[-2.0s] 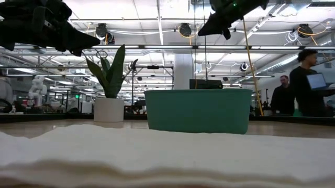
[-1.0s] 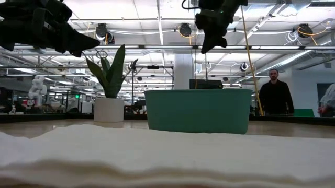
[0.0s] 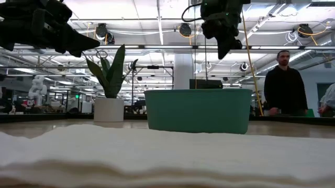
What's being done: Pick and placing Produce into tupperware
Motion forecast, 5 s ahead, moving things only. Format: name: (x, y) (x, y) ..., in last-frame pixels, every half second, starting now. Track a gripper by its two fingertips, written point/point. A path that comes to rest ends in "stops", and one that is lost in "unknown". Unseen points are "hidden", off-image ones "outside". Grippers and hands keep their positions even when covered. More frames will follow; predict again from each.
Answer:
robot's right gripper: (220, 56)/(220, 56) (220, 56)/(220, 56) (219, 54)/(221, 57) (218, 52)/(223, 59) (217, 68)/(221, 73) (221, 83)/(224, 87) (223, 100)/(227, 101) (224, 103)/(229, 106) (227, 110)/(231, 112) (227, 116)/(232, 118) (215, 114)/(219, 116)

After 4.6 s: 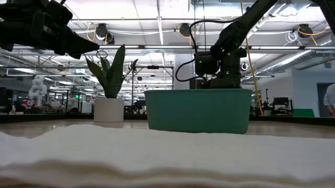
yellow lemon: hidden hidden hidden hidden hidden hidden (210, 83) (210, 72) (210, 60) (210, 53) (209, 46)
robot's right gripper: (227, 116)/(232, 118) (216, 114)/(221, 116) (222, 114)/(224, 116) (222, 114)/(225, 116) (224, 114)/(226, 116) (219, 106)/(221, 108) (211, 87)/(213, 91) (205, 70)/(208, 74) (205, 60)/(207, 65) (207, 51)/(209, 57) (207, 46)/(208, 53)

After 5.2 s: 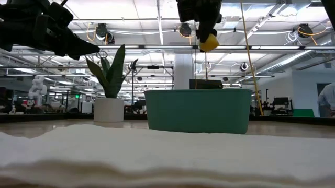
yellow lemon: (208, 43) (207, 46) (207, 52) (210, 62) (211, 60) (210, 74) (209, 88) (211, 92) (211, 93) (210, 95) hidden
robot's right gripper: (207, 42)/(206, 50) (203, 32)/(202, 42) (204, 50)/(202, 62) (209, 58)/(206, 72) (210, 51)/(202, 66) (198, 56)/(189, 69) (212, 81)/(202, 93) (216, 87)/(204, 98) (218, 89)/(204, 98) (217, 94)/(203, 102) (214, 102)/(201, 109)

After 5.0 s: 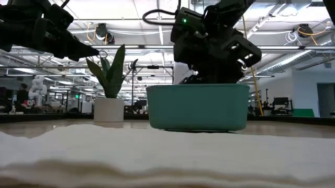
green plastic container: (198, 108) (198, 110) (199, 112) (199, 112) (200, 112) (201, 112) (202, 112) (202, 112) (207, 112) (211, 112) (211, 112)
robot's right gripper: (214, 102)/(201, 109) (217, 109)/(203, 114) (221, 109)/(205, 114) (221, 112)/(205, 116) (222, 115)/(205, 117) (223, 117)/(204, 117) (223, 118)/(204, 118) (226, 119)/(208, 119) (227, 119)/(209, 119) (229, 121)/(208, 121) (221, 105)/(201, 105)

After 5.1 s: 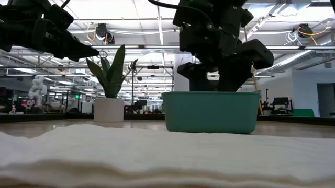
robot's right gripper: (220, 104)/(201, 104) (222, 103)/(216, 103) (218, 95)/(218, 95) (220, 92)/(220, 92) (215, 57)/(215, 57) (216, 28)/(216, 28) (218, 2)/(218, 2) outside outside (248, 7)/(248, 7) (249, 19)/(249, 19)

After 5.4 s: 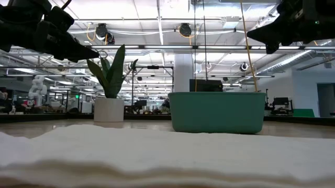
robot's left gripper: (100, 55)/(99, 55) (101, 50)/(101, 49) (104, 41)/(104, 41) (113, 32)/(114, 32) (139, 26)/(140, 25) (162, 29)/(162, 29) (178, 28)/(178, 28) (183, 52)/(183, 52) (183, 65)/(182, 65) (191, 62)/(190, 62) (189, 65)/(190, 65)
robot's right gripper: (247, 30)/(247, 30) (245, 42)/(245, 42) (245, 42)/(245, 42) (245, 42)/(245, 42) (245, 43)/(245, 43) (246, 45)/(246, 45) (246, 45)/(246, 45) (246, 45)/(246, 45) (246, 48)/(246, 48) (245, 53)/(245, 53) (245, 53)/(245, 53)

